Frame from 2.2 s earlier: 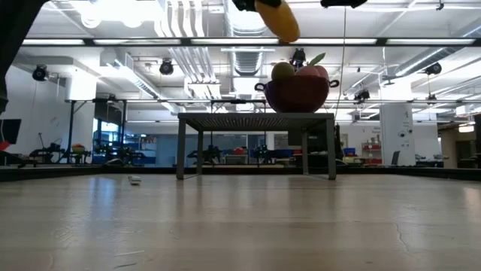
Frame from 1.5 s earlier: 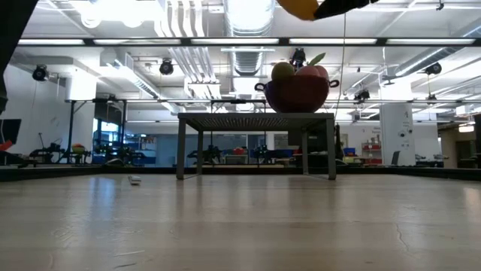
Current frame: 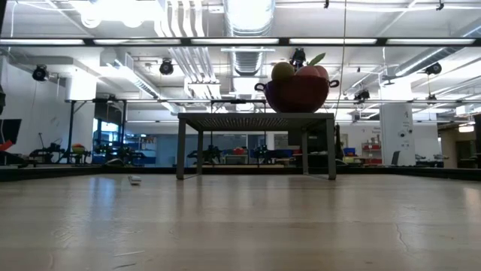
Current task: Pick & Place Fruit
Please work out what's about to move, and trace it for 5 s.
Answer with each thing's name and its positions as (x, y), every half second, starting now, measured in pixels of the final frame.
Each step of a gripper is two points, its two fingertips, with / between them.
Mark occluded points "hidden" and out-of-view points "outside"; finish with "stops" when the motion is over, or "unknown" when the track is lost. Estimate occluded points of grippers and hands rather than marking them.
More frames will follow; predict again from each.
yellow-orange mango: hidden hidden hidden hidden (299, 2) (294, 19) (290, 39) (292, 53) (293, 64) (293, 69) (294, 70)
robot's left gripper: outside outside outside outside outside (224, 14)/(241, 9) (217, 40)/(235, 34) (220, 36)/(238, 26) stops
robot's right gripper: outside outside outside outside outside (299, 18)/(304, 22) (291, 29)/(298, 32) (294, 44)/(301, 46) (292, 56)/(299, 57) (292, 63)/(299, 64) (290, 63)/(297, 64)

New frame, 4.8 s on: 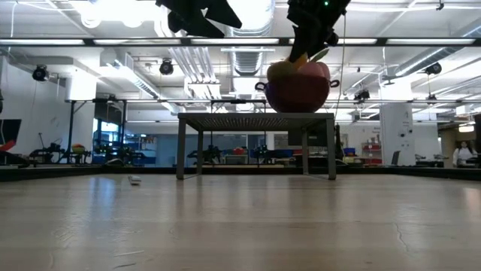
robot's left gripper: (221, 35)/(238, 25) (221, 35)/(238, 25) (221, 35)/(238, 25) (221, 35)/(238, 25) (220, 36)/(238, 26) (220, 36)/(238, 25) (226, 19)/(235, 1) (191, 10)/outside (168, 11)/outside (168, 15)/outside (167, 19)/outside
robot's right gripper: (290, 63)/(297, 64) (291, 63)/(297, 65) (291, 63)/(297, 66) (290, 62)/(298, 65) (284, 41)/(292, 45) (281, 20)/(286, 24) outside (351, 8)/(351, 8) (379, 18)/(379, 18) (382, 47)/(382, 47) (393, 63)/(393, 63)

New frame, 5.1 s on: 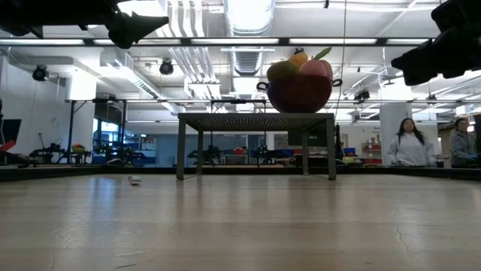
robot's left gripper: (167, 19)/outside (168, 16)/outside (174, 41)/(162, 26) (166, 85)/(148, 79) (142, 132)/(124, 133) (121, 138)/(157, 135) (116, 157)/(160, 154) (108, 183)/(156, 183) (112, 180)/(149, 180) (118, 180)/(143, 180) (125, 179)/(134, 180)

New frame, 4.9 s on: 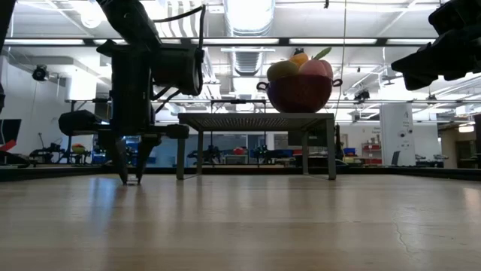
white-handled utensil: (133, 180) (134, 178) (129, 167) (132, 141) (151, 110) (197, 79) (210, 74) (218, 98) (219, 107) (219, 109) (219, 112)
robot's left gripper: (123, 179)/(136, 180) (121, 179)/(128, 179) (120, 169)/(127, 169) (126, 140)/(133, 140) (147, 112)/(153, 110) (193, 77)/(197, 74) (200, 70)/(204, 68) (210, 100)/(215, 99) (211, 106)/(215, 105) (212, 113)/(217, 113) (212, 113)/(219, 112)

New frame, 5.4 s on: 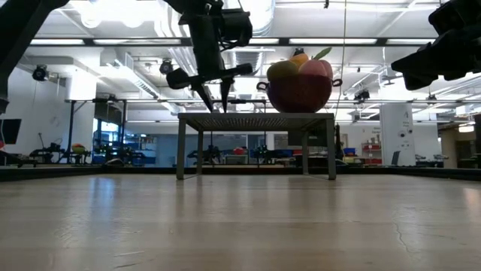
robot's left gripper: (211, 113)/(221, 111) (211, 97)/(230, 92) (210, 17)/(225, 12) outside (129, 9)/outside (107, 11)/outside (77, 19)/outside (88, 32)/(58, 15) (107, 63)/(87, 50) (110, 73)/(90, 62) (110, 75)/(91, 65)
robot's right gripper: (393, 68)/(393, 68) (393, 68)/(393, 68) (393, 68)/(393, 68) (393, 68)/(393, 68) (392, 65)/(392, 65) (391, 58)/(391, 58) (390, 44)/(390, 44) (385, 49)/(385, 49) (373, 53)/(373, 53) (364, 83)/(364, 83) (366, 103)/(366, 103)

